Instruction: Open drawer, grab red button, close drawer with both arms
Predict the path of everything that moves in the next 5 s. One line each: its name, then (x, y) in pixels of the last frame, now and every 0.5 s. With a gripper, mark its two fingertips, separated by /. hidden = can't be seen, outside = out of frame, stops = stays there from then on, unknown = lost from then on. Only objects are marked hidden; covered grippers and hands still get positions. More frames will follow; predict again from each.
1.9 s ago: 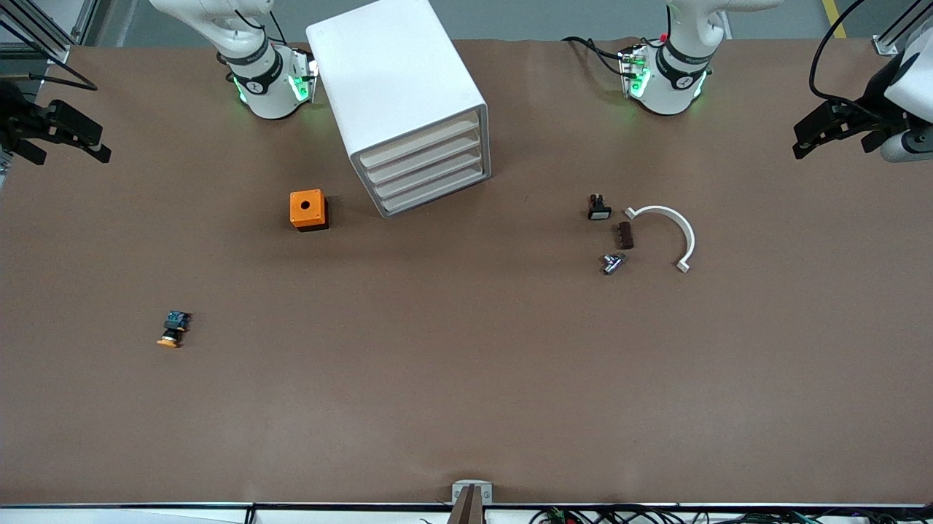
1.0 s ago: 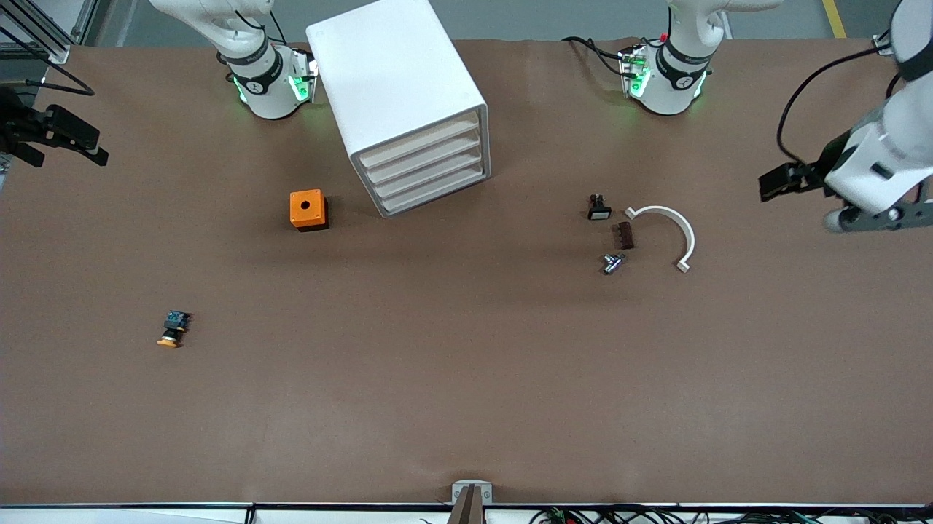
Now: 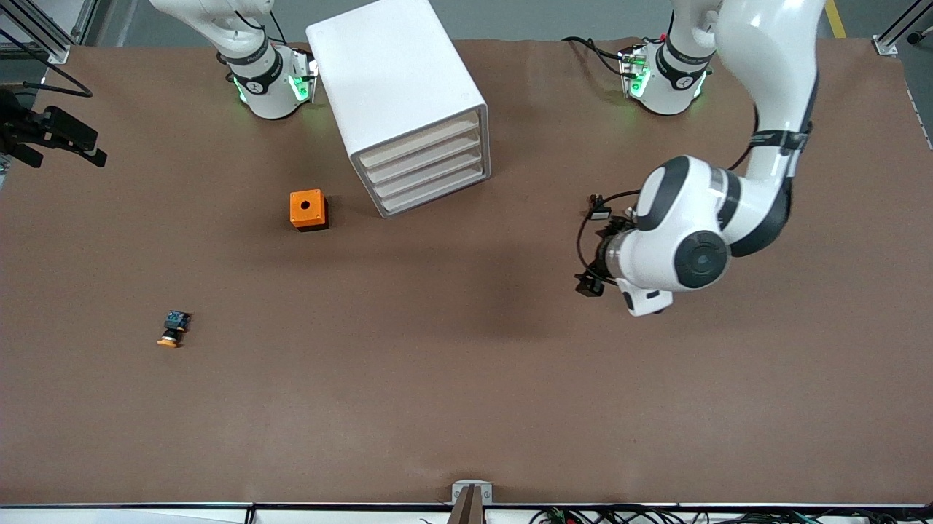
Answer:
white cabinet drawer: (404, 112) (404, 112) (404, 112) (404, 112) (404, 112) (410, 128) (433, 177) (438, 191) stops
red push button with black body: hidden hidden hidden hidden hidden (413, 159) (435, 203) (440, 217) stops
robot's left gripper: (577, 275)/(596, 236) (512, 238)/(512, 198) (469, 204)/(460, 174) (452, 175)/(445, 155) (442, 158)/(436, 143) (441, 158)/(440, 153) (469, 215)/(467, 210) (478, 237)/(473, 221) (514, 279)/(505, 243) (538, 297)/(534, 252) (564, 298)/(578, 255)
robot's right gripper: (44, 162)/(103, 161) (44, 166)/(102, 166) (44, 170)/(102, 170) (41, 173)/(100, 173) (38, 176)/(98, 175) (39, 179)/(99, 177) (75, 240)/(128, 240) (141, 228)/(186, 248) (293, 198)/(327, 230) (384, 187)/(411, 220) (421, 204)/(443, 236)

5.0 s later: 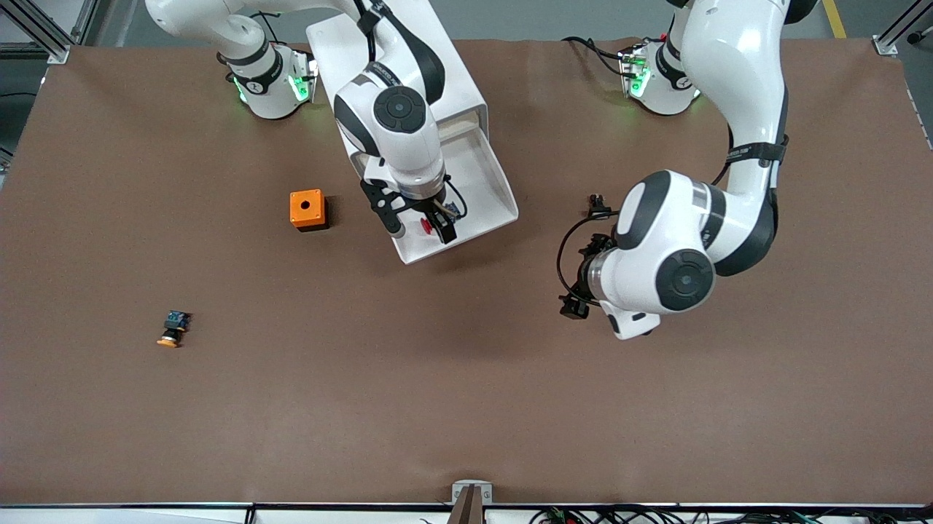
white cabinet drawer: (439, 192) (439, 192) (439, 192) (439, 192) (421, 152) (405, 116) stops
red push button with black body: (440, 218) (440, 218) (440, 219) (395, 246) (289, 301) (241, 325) (226, 330) stops
robot's left gripper: (564, 298)/(581, 255) (534, 283)/(565, 252) (503, 280)/(533, 251) (485, 258)/(514, 232) (452, 228)/(480, 202) (426, 186)/(454, 161) (436, 203)/(462, 175) (551, 279)/(583, 249) (672, 275)/(714, 249) (736, 225)/(787, 201) (779, 186)/(840, 175)
robot's right gripper: (423, 205)/(445, 237) (431, 203)/(452, 234) (443, 209)/(453, 223) (407, 228)/(420, 241) (289, 289)/(306, 297) (237, 315)/(254, 319) (224, 324)/(240, 327) (211, 327)/(227, 330) (196, 322)/(230, 329) (140, 290)/(181, 299) (95, 234)/(143, 243)

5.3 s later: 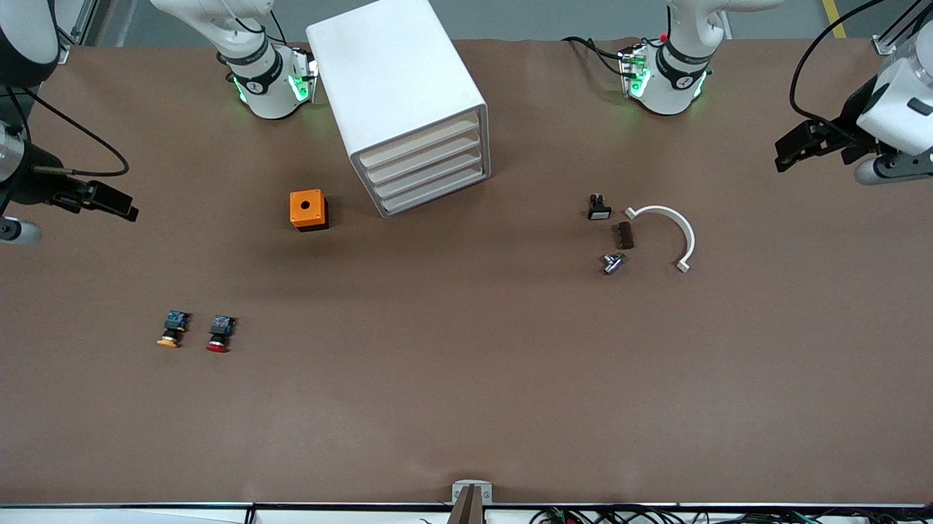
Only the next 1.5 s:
robot's left gripper: (779, 168)/(840, 160) (775, 142)/(836, 136) stops
robot's right gripper: (82, 209)/(134, 216) (69, 201)/(123, 207) (39, 199)/(96, 207) (35, 188)/(93, 196)

